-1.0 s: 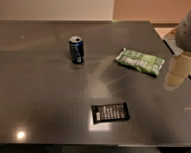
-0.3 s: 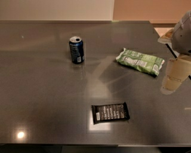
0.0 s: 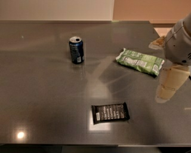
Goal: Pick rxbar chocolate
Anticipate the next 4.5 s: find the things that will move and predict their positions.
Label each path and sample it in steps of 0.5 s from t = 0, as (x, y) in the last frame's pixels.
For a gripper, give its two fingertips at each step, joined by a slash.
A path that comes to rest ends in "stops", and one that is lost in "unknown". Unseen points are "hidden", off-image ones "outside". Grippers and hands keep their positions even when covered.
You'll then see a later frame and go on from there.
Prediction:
black chocolate RXBAR: (110, 113) (110, 113) (110, 113) (110, 113) (110, 113) (110, 113) (110, 112) (110, 109) (112, 103) (118, 97)
robot gripper: (150, 46)/(160, 101) (135, 58)/(148, 115) (119, 73)/(138, 126) (114, 79)/(133, 129) (110, 84)/(129, 133) (110, 93)/(122, 129) (110, 98)/(118, 122) (112, 98)/(117, 114) (114, 91)/(118, 104) (117, 86)/(118, 90)

